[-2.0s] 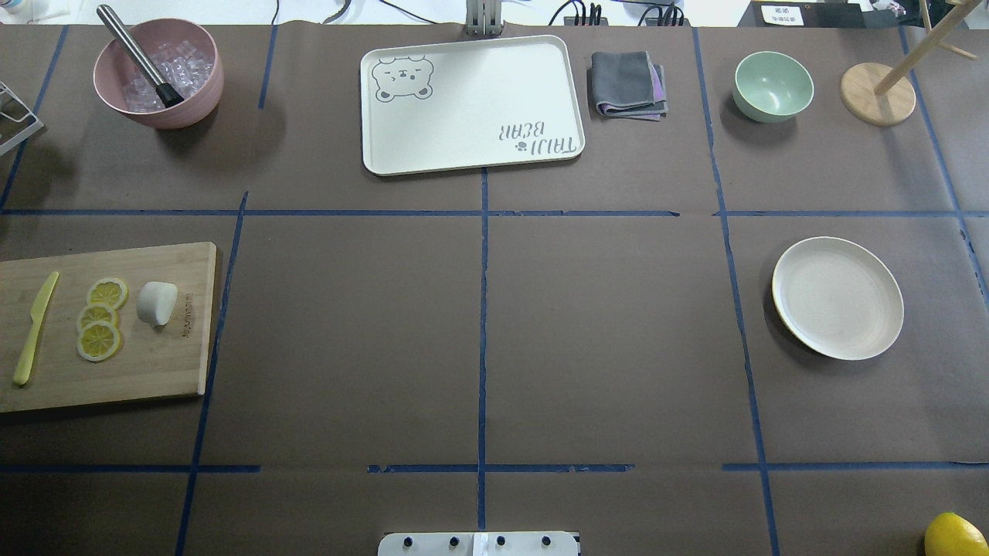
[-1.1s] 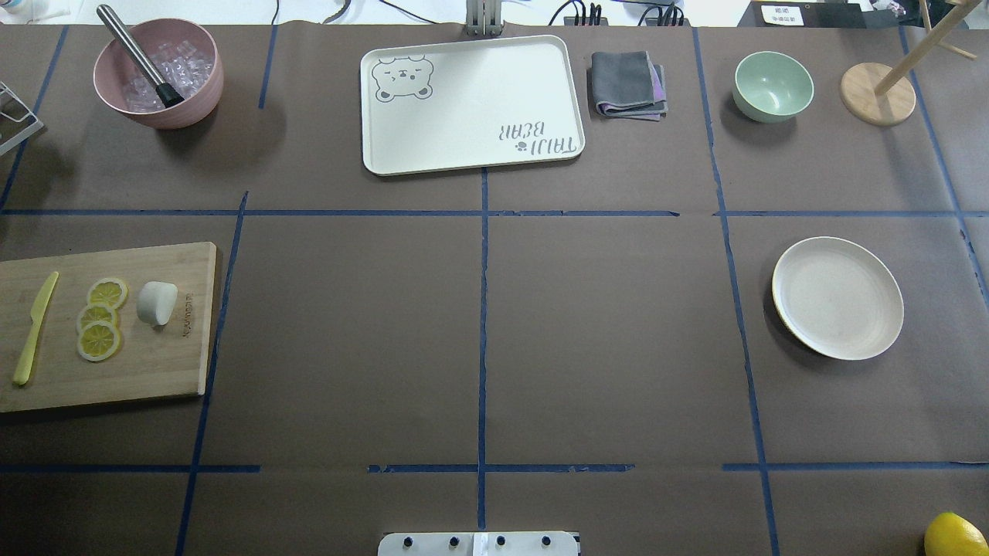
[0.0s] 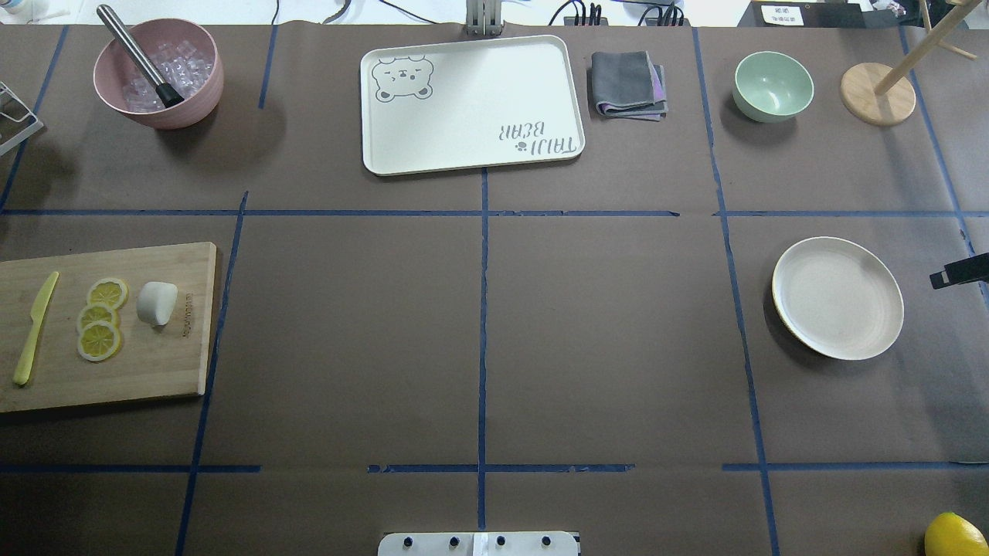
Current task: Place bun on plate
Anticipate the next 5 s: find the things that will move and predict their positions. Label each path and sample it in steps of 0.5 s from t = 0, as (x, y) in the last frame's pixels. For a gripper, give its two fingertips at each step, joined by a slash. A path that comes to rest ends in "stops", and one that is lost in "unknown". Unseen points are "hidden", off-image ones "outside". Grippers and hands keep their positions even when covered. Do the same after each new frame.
round cream plate: (838, 298) (835, 298) (821, 294) (803, 289) (730, 270) (606, 258) (563, 275) (520, 292) (481, 307) stops
robot's right gripper: (938, 281)/(987, 275) (884, 300)/(931, 297) (856, 291)/(886, 294) (859, 291)/(862, 291) (801, 256)/(804, 256) (641, 250)/(643, 250) (553, 281)/(556, 281) (541, 301)/(544, 301) (531, 300)/(562, 302) (597, 276)/(653, 277) (783, 278)/(842, 261)

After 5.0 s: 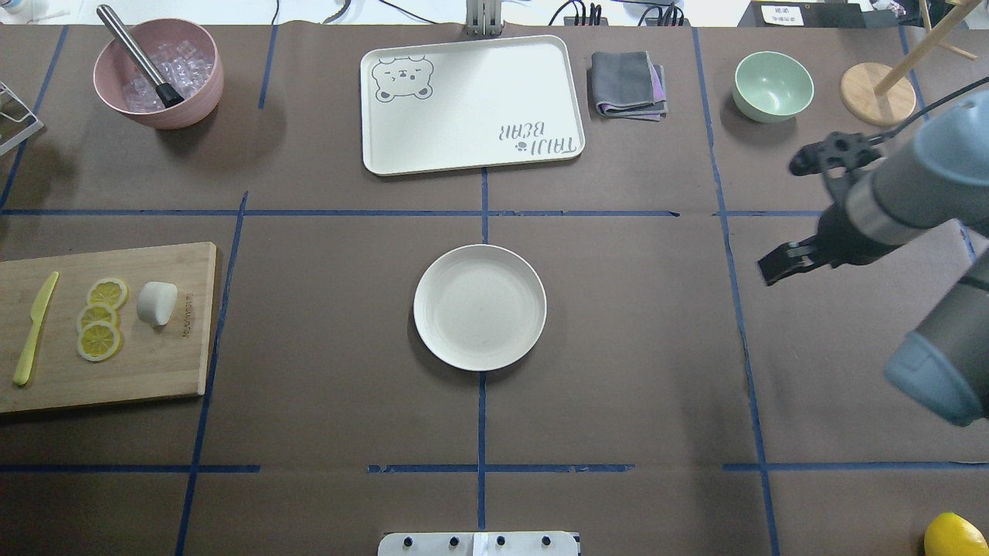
white bun: (156, 303) (156, 303) (156, 303) (156, 303) (156, 303) (156, 303) (156, 303) (161, 305) (177, 304) (304, 300) (456, 301)
robot's left gripper: outside outside outside outside (53, 228)/(105, 235) (121, 263)/(174, 272) (123, 283)/(174, 293) (154, 301)/(178, 306) (174, 298)/(185, 300) (309, 297)/(320, 297) (453, 300)/(465, 298)
robot's right gripper: (762, 280)/(821, 264) (966, 276)/outside outside outside stops

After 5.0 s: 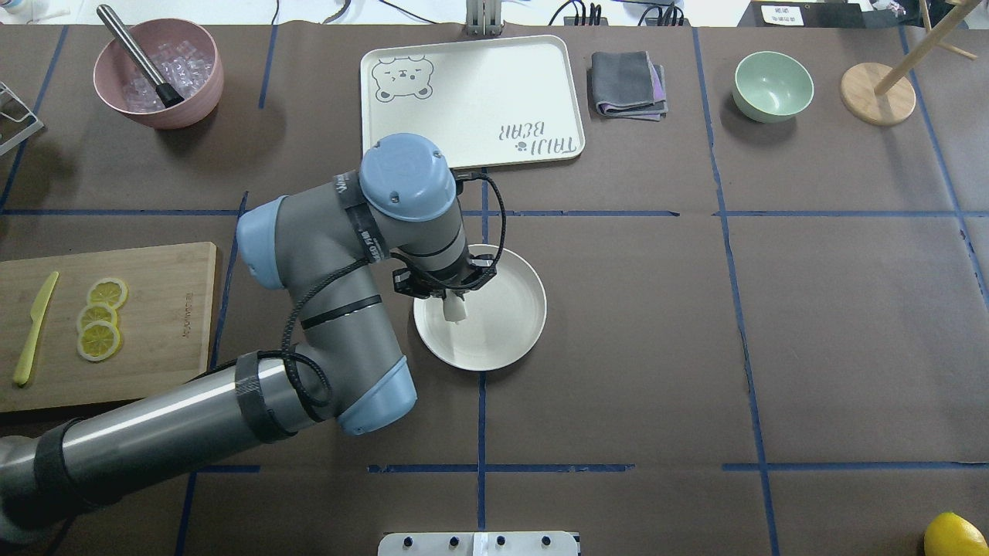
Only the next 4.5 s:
white bun: (454, 300) (474, 315) (482, 321) stops
robot's left gripper: (447, 299)/(459, 297) (472, 310)/(490, 308) (472, 320)/(497, 316) (446, 310)/(503, 303) (298, 306)/(356, 313) (71, 281)/(132, 296) outside outside outside outside

